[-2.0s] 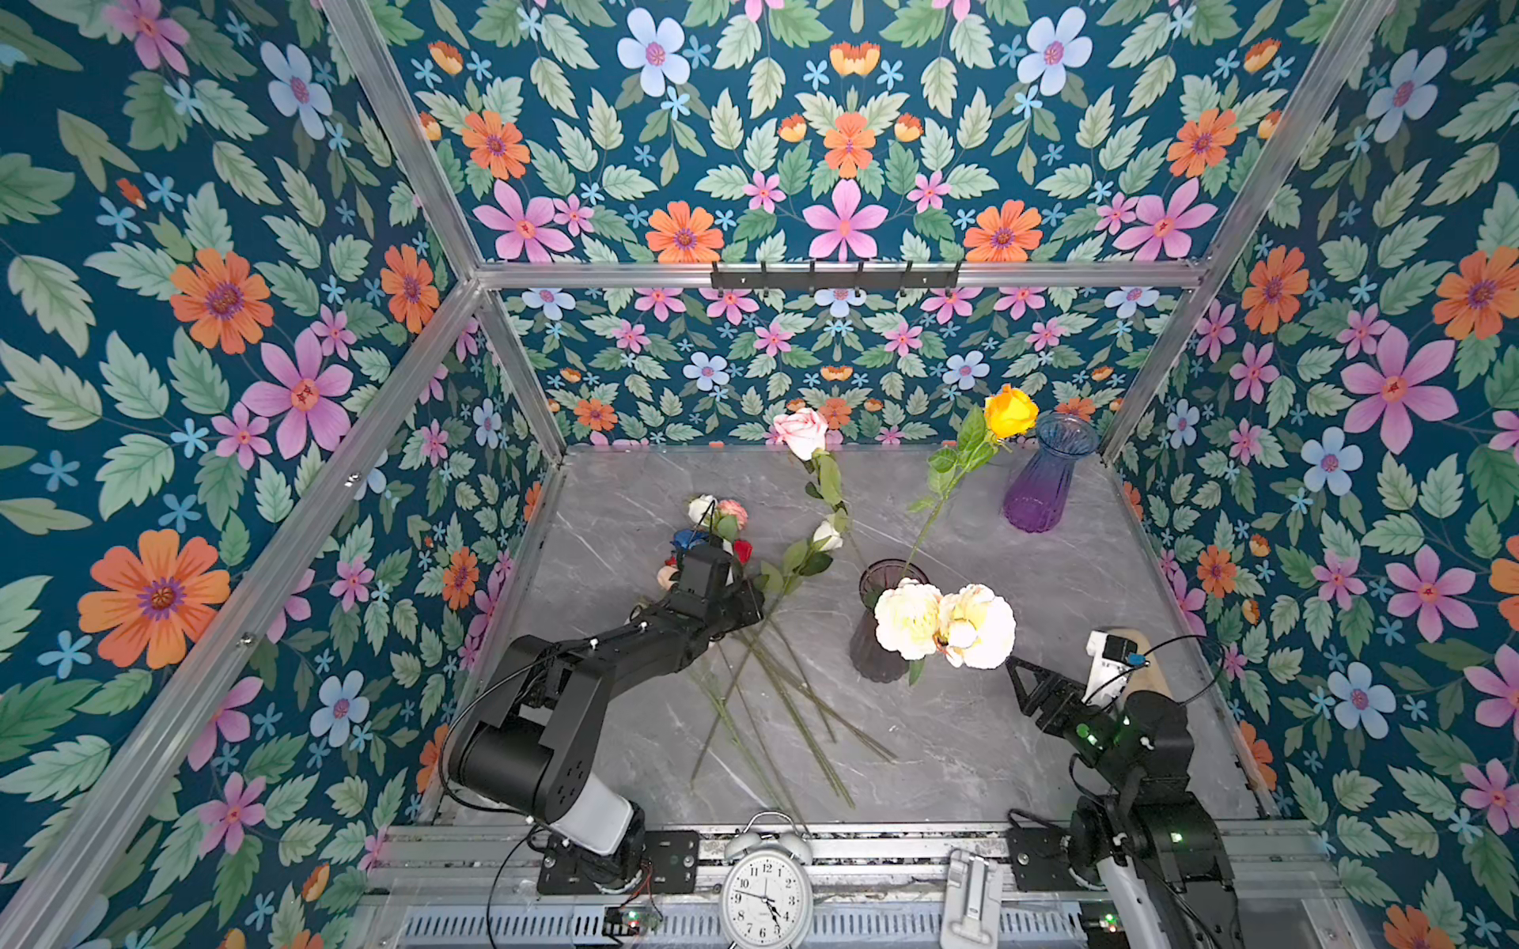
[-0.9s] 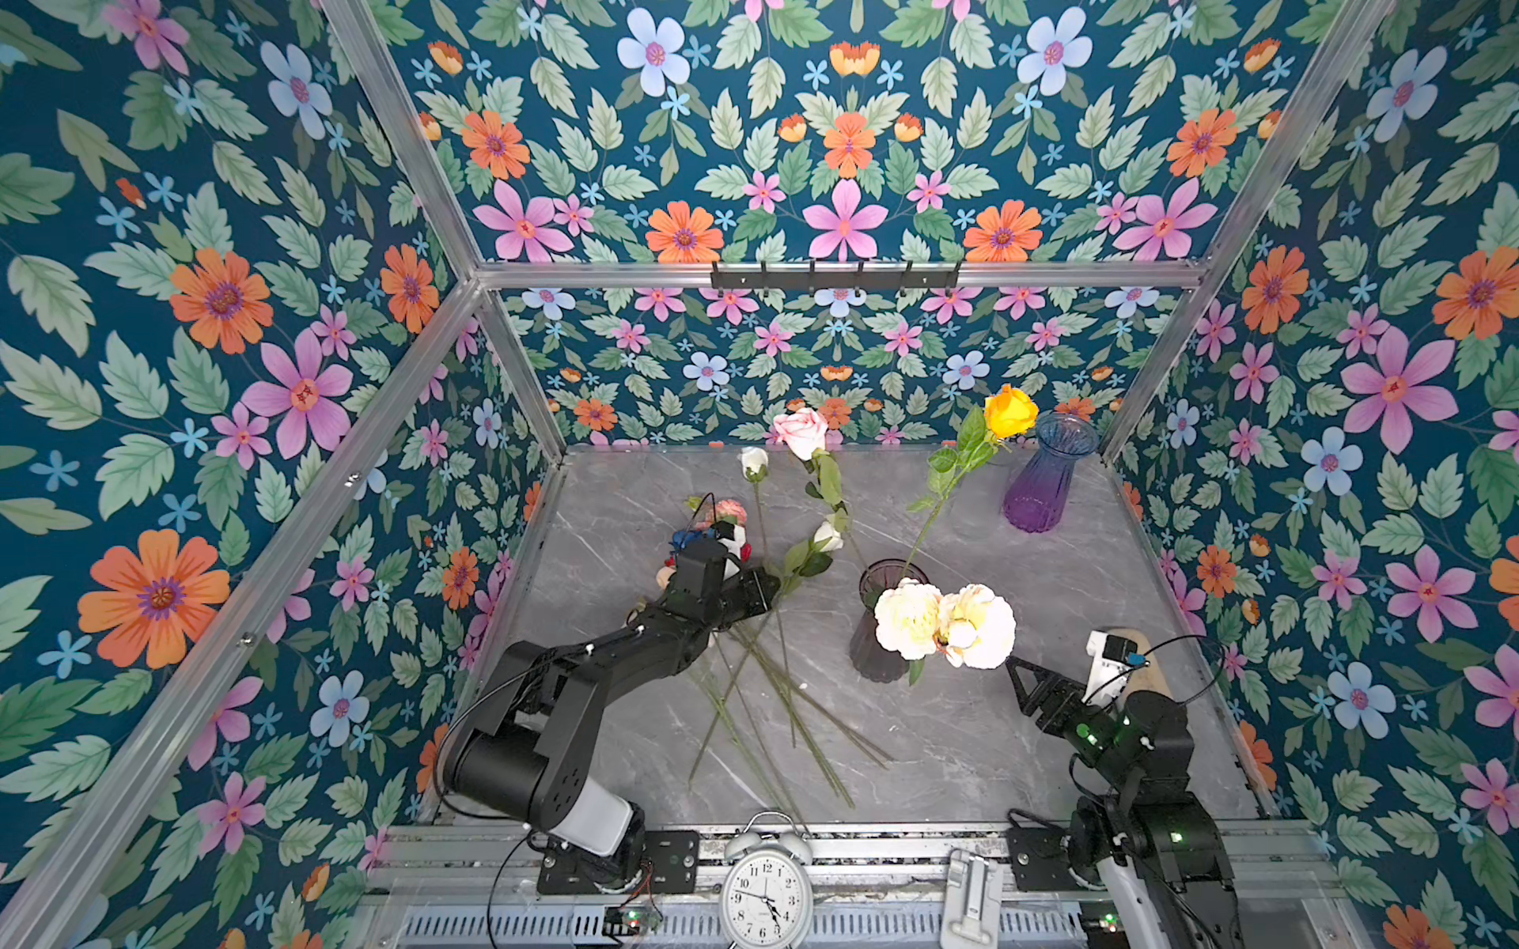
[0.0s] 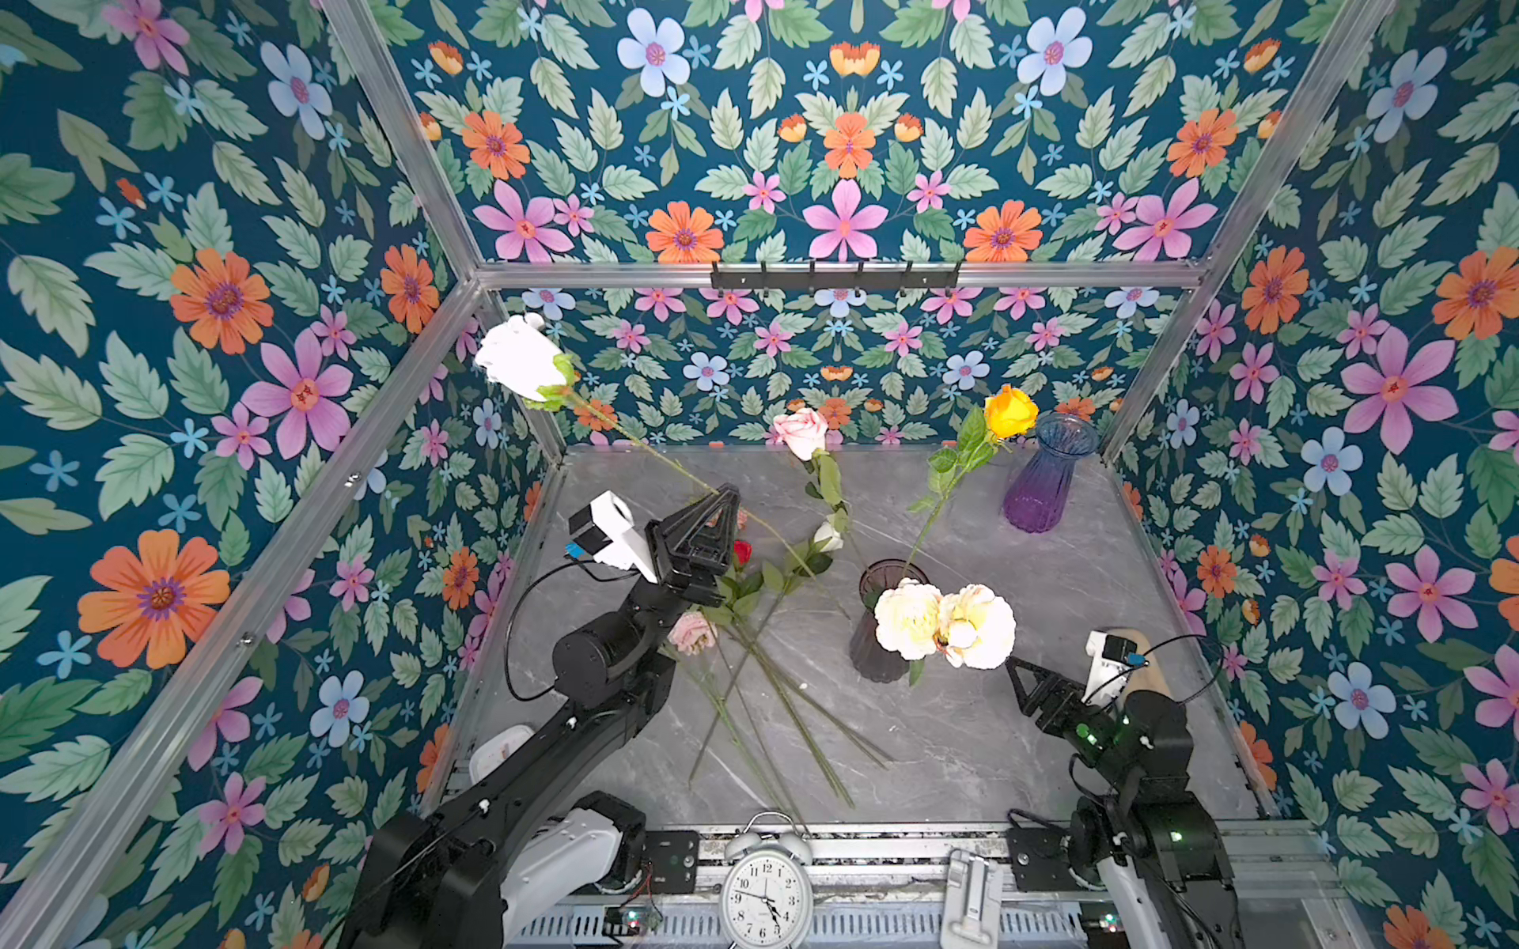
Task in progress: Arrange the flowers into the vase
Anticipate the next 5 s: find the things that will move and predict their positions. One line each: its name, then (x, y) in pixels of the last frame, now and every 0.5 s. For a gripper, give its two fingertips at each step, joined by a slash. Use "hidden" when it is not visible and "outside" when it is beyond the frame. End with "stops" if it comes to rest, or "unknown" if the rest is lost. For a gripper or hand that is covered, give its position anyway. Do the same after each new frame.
white rose: (617, 432) (702, 450) (787, 469) (855, 491) (835, 540) (799, 562) (795, 542) (810, 526) (847, 505) (872, 508) (859, 551)
robot's left gripper: (732, 488)/(733, 490) (826, 490)/(827, 492) (877, 517)/(878, 520) (884, 529)/(886, 531) (845, 495)/(878, 546) (803, 487)/(852, 525) (768, 475)/(827, 501) (801, 463)/(860, 488) (832, 468)/(886, 505) (864, 464)/(919, 512) (846, 502)/(892, 564)

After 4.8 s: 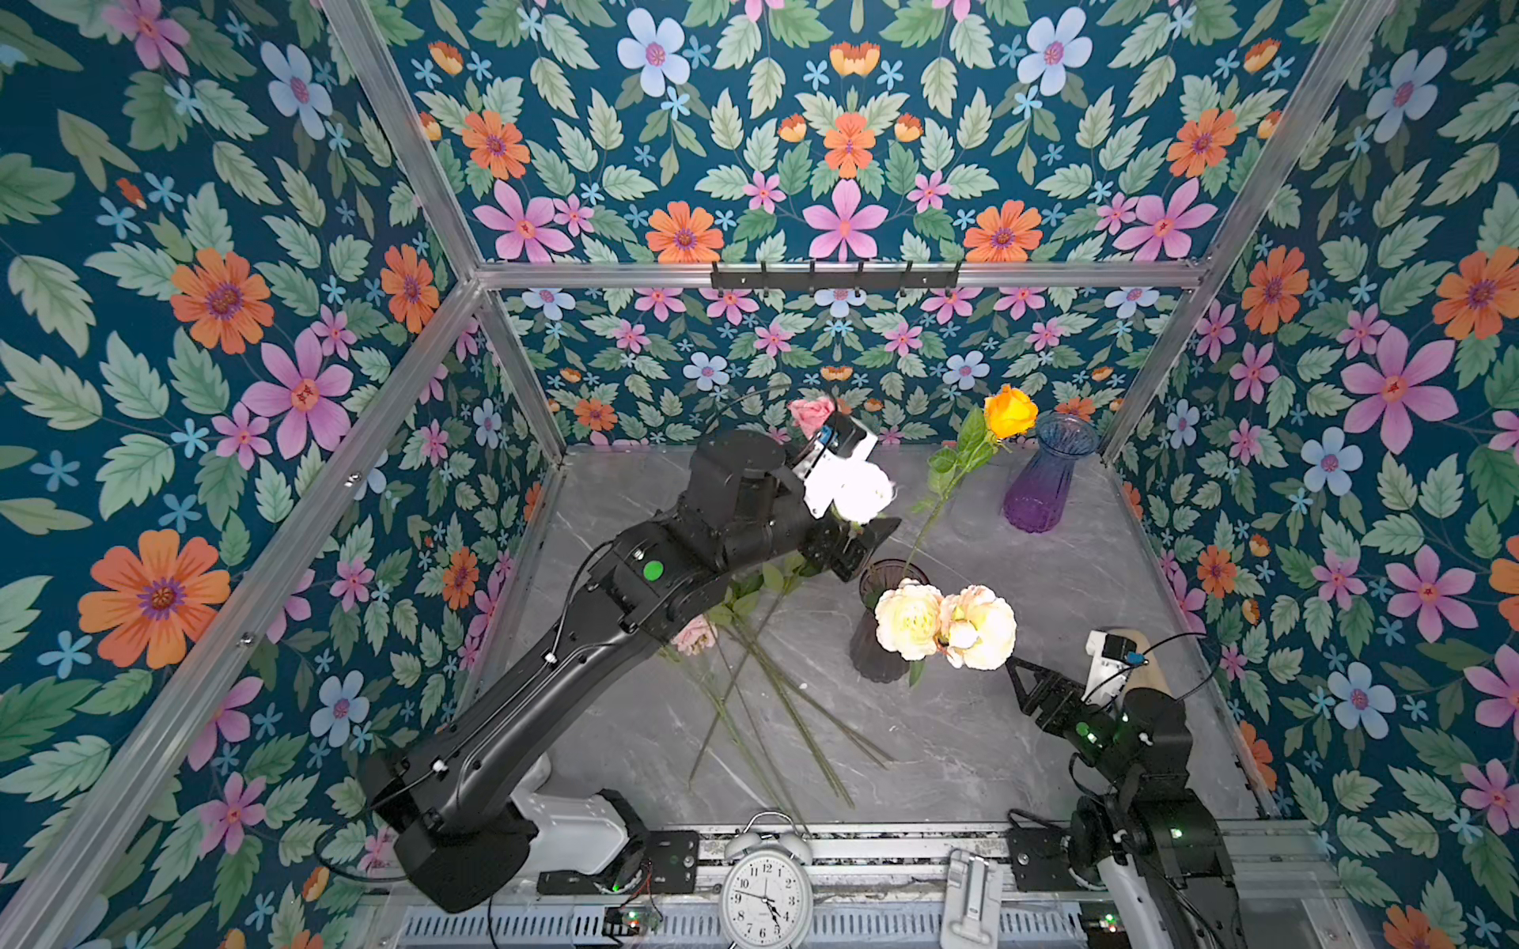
white rose: (864, 522) (850, 610) (843, 614) (845, 613) (847, 612) (847, 612) (847, 612) (847, 612) (849, 611) (851, 598) (848, 574)
pink rose: (835, 472) (835, 472) (835, 472) (835, 472) (835, 472) (835, 472) (835, 472) (835, 472) (835, 472) (841, 464) (854, 446)
cream flower with two blooms: (940, 626) (952, 624) (951, 624) (949, 625) (947, 626) (947, 626) (947, 626) (947, 626) (949, 625) (958, 611) (970, 582)
robot's left gripper: (844, 468)/(898, 523) (864, 526)/(902, 595) (872, 543)/(900, 623) (845, 563)/(877, 638) (771, 571)/(824, 622) (799, 623)/(837, 664) (838, 638)/(864, 679) (859, 618)/(887, 659) (868, 604)/(900, 645) (875, 589)/(903, 622) (881, 577)/(909, 609)
robot's right gripper: (1009, 660)/(1036, 672) (1042, 565)/(1064, 557) (979, 606)/(972, 559) (910, 628)/(917, 577) (1070, 591)/(1109, 559) (1012, 630)/(1060, 626) (956, 657)/(991, 670) (943, 661)/(974, 671) (943, 663)/(975, 672) (948, 667)/(979, 674) (955, 677)/(987, 683)

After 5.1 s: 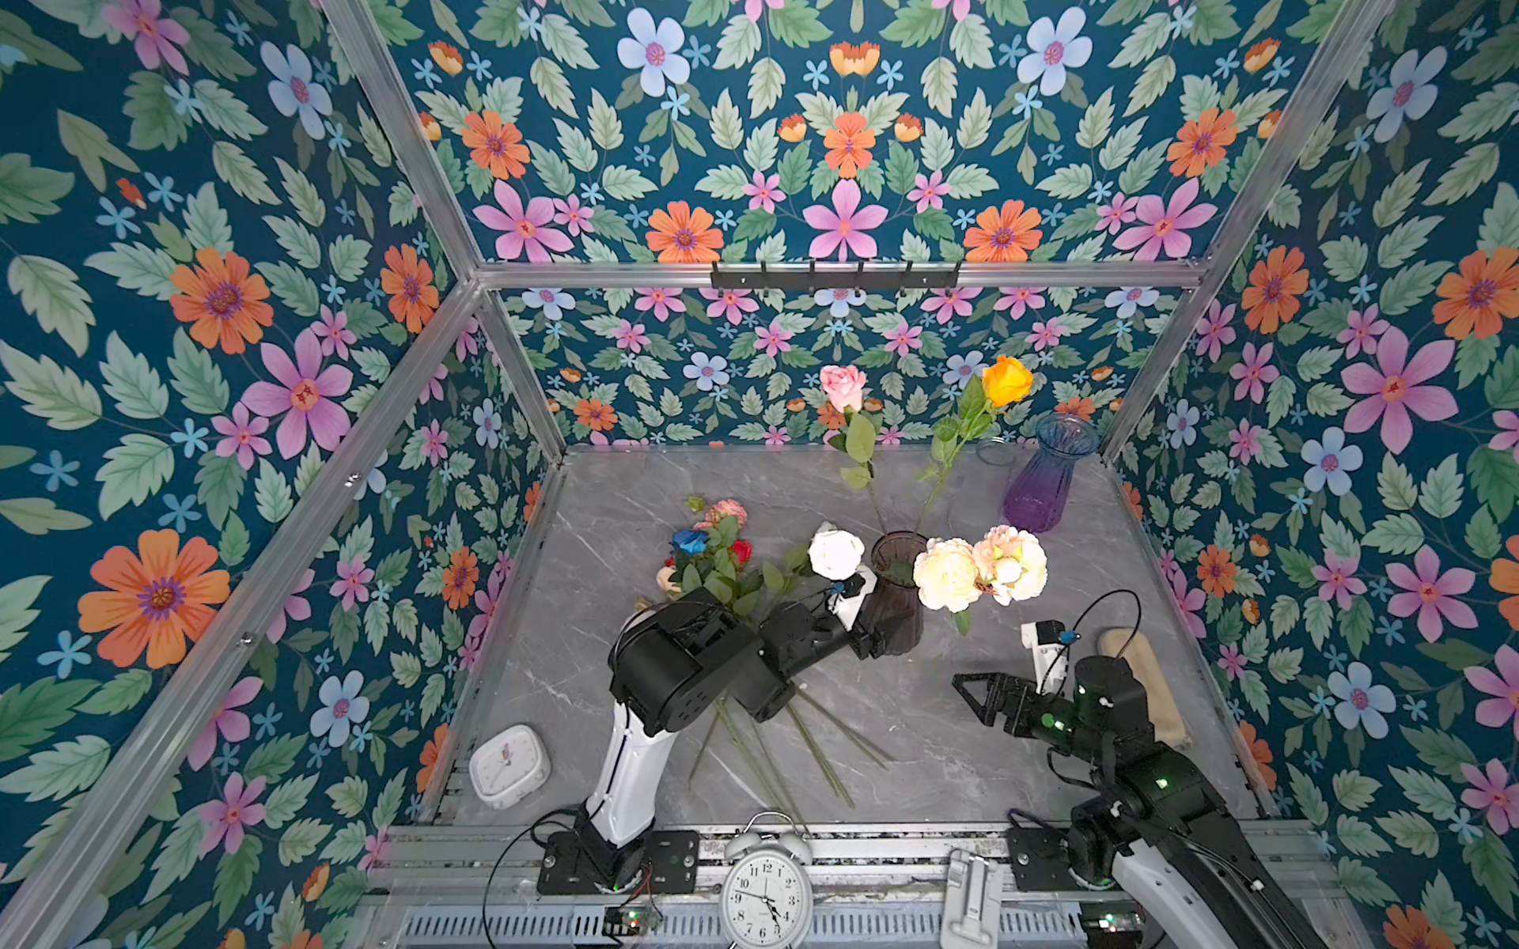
white rose: (847, 567) (872, 543) (878, 505) (875, 468) (871, 438) (864, 422) stops
dark ribbed glass vase: (895, 593) (897, 566) (895, 534) (889, 504) (879, 479) (875, 468) stops
pink rose: (857, 441) (848, 428) (838, 401) (837, 376) (831, 353) (826, 344) stops
yellow rose: (966, 427) (962, 403) (949, 370) (944, 346) (936, 324) stops
cream flower with two blooms: (973, 574) (980, 539) (973, 491) (967, 456) (957, 427) (948, 410) stops
robot's left gripper: (881, 575)/(909, 608) (883, 551)/(912, 580) (878, 517)/(907, 542) (875, 488)/(904, 511) (865, 461)/(893, 483) (860, 450)/(888, 470) (853, 452)/(888, 476) (843, 469)/(882, 496) (881, 517)/(918, 567) (868, 592)/(903, 646) (860, 602)/(895, 652)
robot's right gripper: (955, 679)/(989, 686) (956, 680)/(991, 686) (956, 680)/(991, 685) (957, 675)/(993, 680) (958, 669)/(994, 673) (955, 670)/(992, 674) (956, 669)/(992, 676) (951, 662)/(986, 672) (972, 530)/(997, 559) (1003, 454)/(1032, 481) (1009, 458)/(1029, 473)

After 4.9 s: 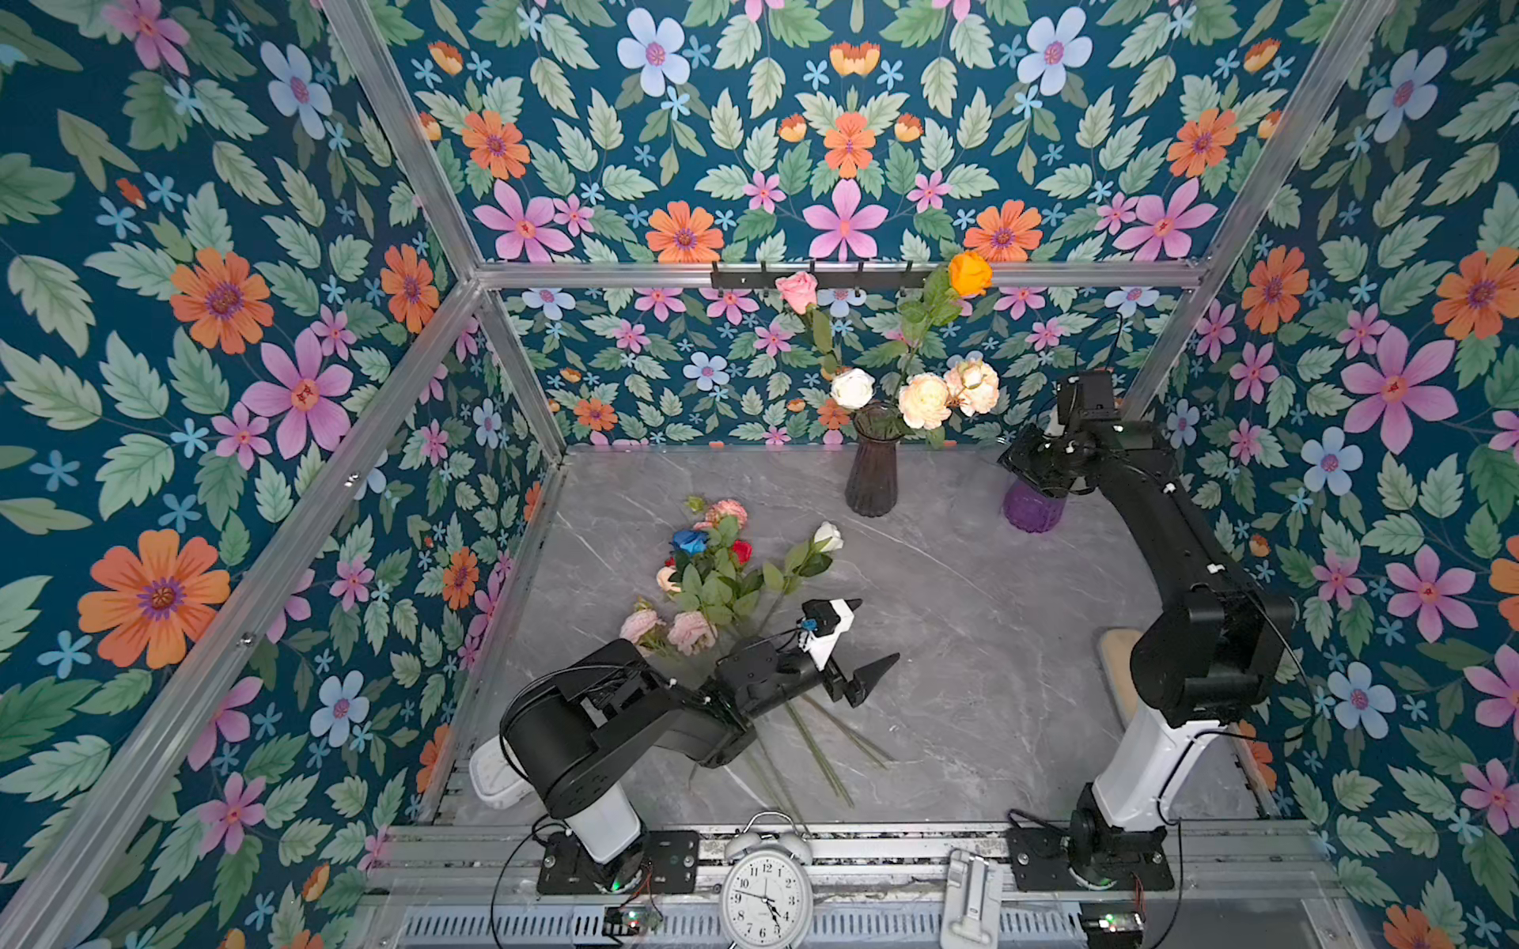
clear glass vase: (980, 491) (980, 491) (974, 501) (957, 536) (923, 609) (890, 636) (883, 643) stops
robot's left gripper: (860, 603)/(895, 653) (867, 604)/(897, 649) (873, 609)/(898, 647) (866, 604)/(892, 642) (811, 592)/(848, 625) (790, 583)/(834, 612) (790, 583)/(835, 613) (792, 584)/(836, 615) (792, 584)/(837, 615) (785, 581)/(829, 609) (797, 580)/(839, 610)
robot's right gripper: (1008, 457)/(1029, 473) (1002, 452)/(1020, 465) (1001, 468)/(1008, 472) (998, 513)/(1002, 515) (968, 592)/(973, 592) (915, 612)/(920, 611) (908, 614)/(913, 613) (900, 618)/(911, 616) (899, 599)/(923, 596) (998, 584)/(1016, 598) (953, 581)/(970, 593)

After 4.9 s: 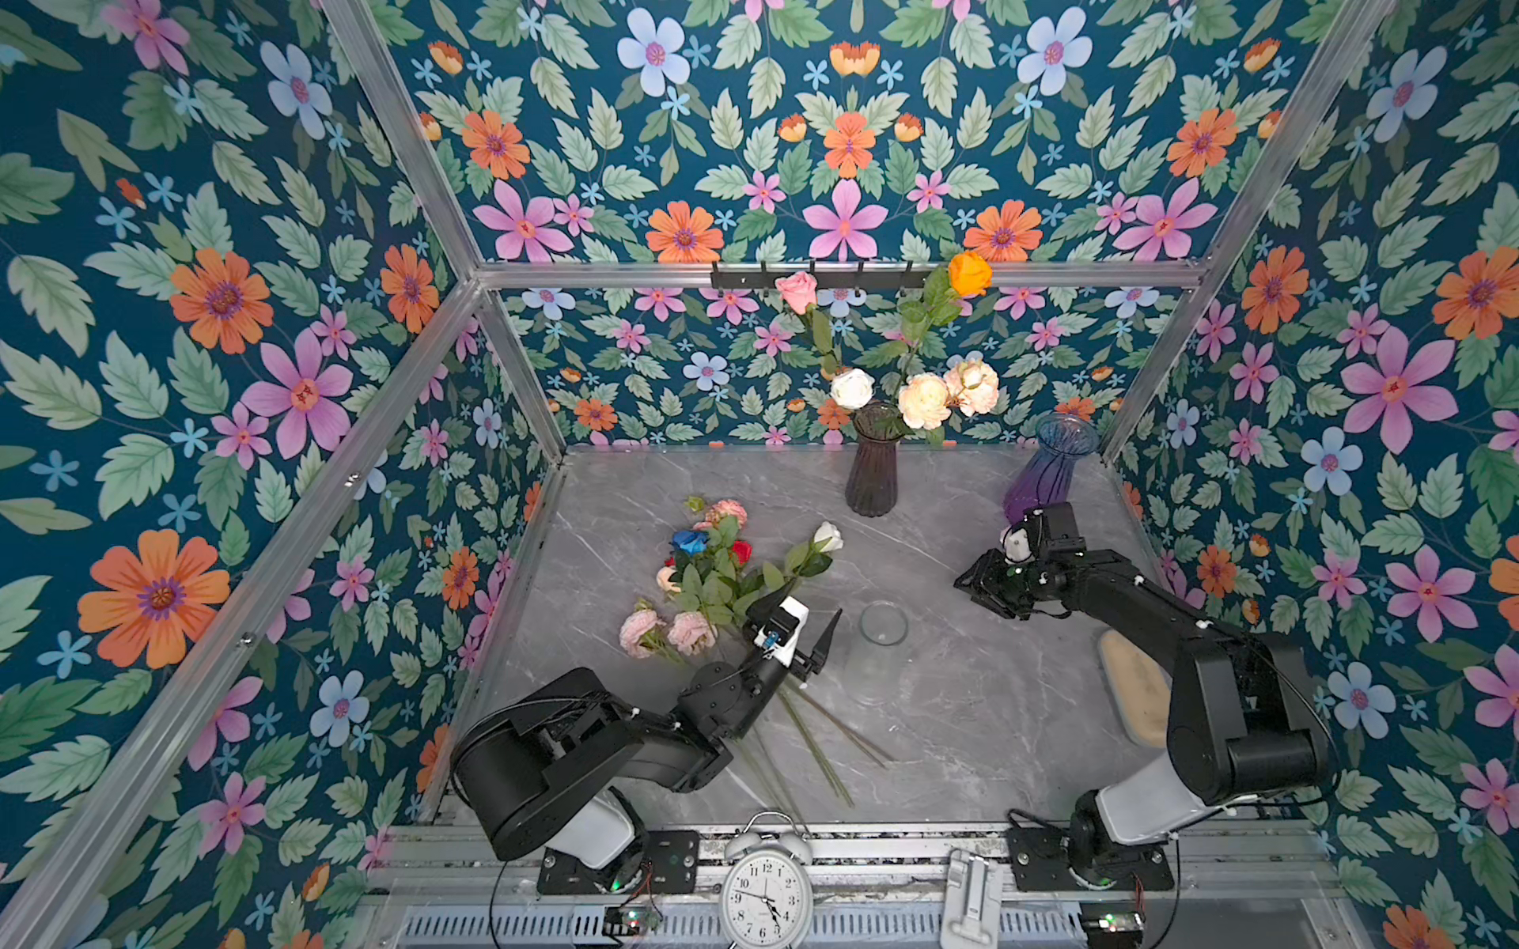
blue rose: (710, 622) (710, 622) (710, 622) (710, 622) (710, 622) (713, 617) (721, 607) (711, 562) (673, 465) (647, 360) (674, 358)
robot's left gripper: (796, 581)/(838, 610) (799, 578)/(852, 617) (729, 542)/(789, 549) (725, 611)/(773, 607) (735, 637)/(763, 635) (723, 645)/(748, 643) (719, 659)/(739, 656) (721, 619)/(722, 619) (717, 550)/(718, 550) (745, 422)/(746, 423) (768, 411)/(769, 412)
robot's right gripper: (959, 581)/(976, 595) (967, 634)/(990, 639) (983, 656)/(1008, 660) stops

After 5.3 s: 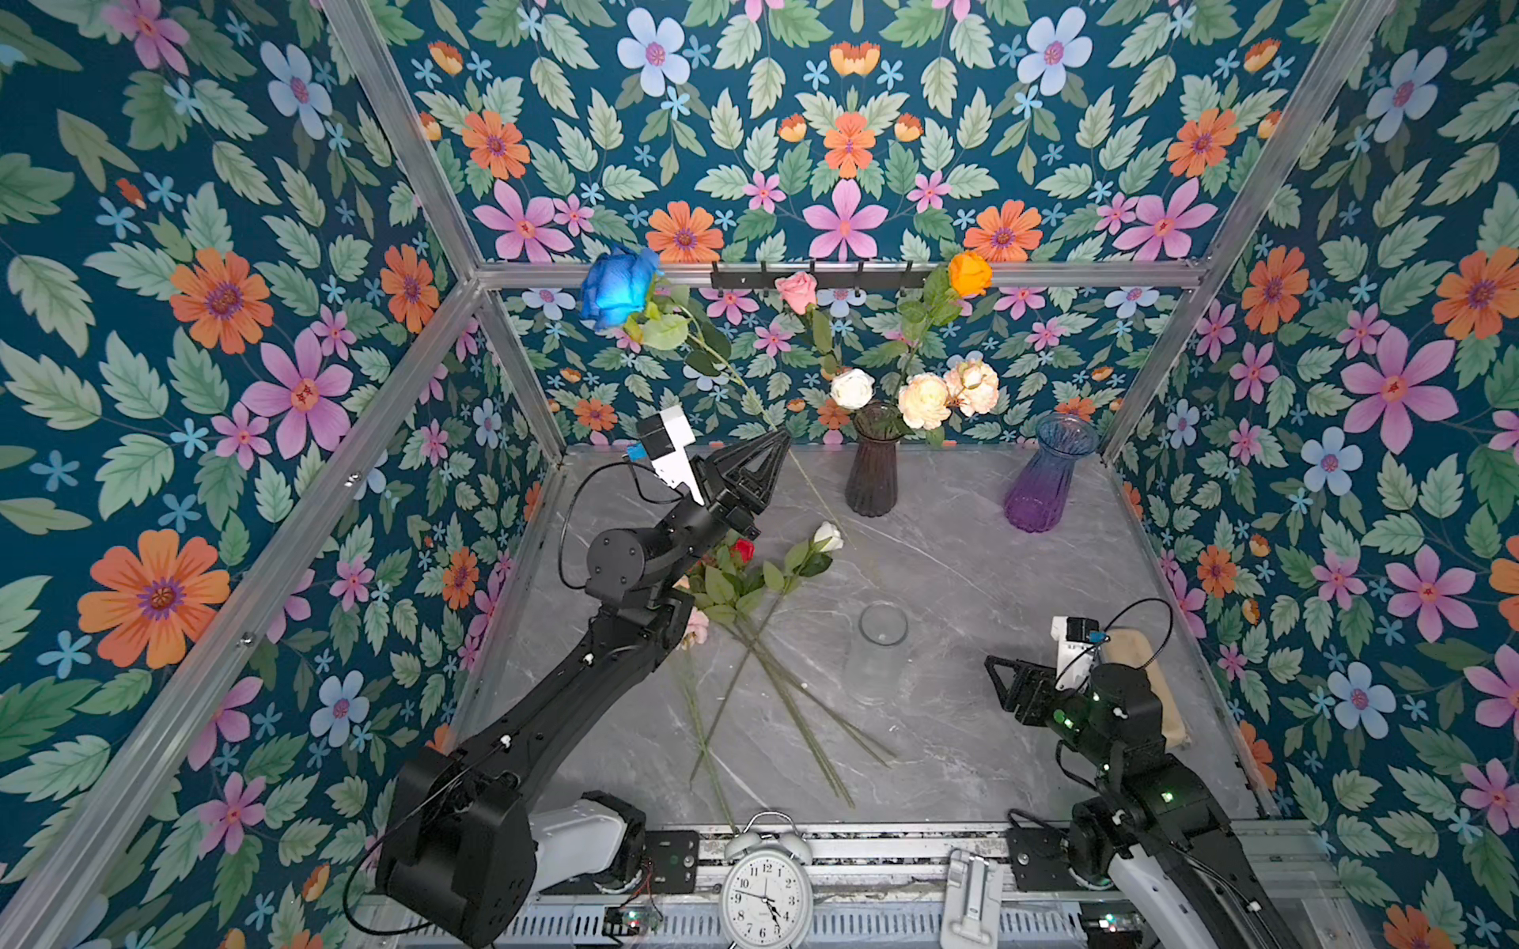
blue rose: (691, 356) (733, 388) (804, 423) (816, 475) (809, 496) stops
robot's left gripper: (785, 430)/(786, 431) (803, 469)/(803, 469) (851, 513)/(852, 513) (836, 552)/(862, 574) (751, 570)/(788, 571) (731, 593)/(762, 587) (701, 622)/(733, 611) (697, 629)/(718, 622) (684, 649)/(713, 642) (688, 660)/(703, 656) (681, 677)/(698, 668)

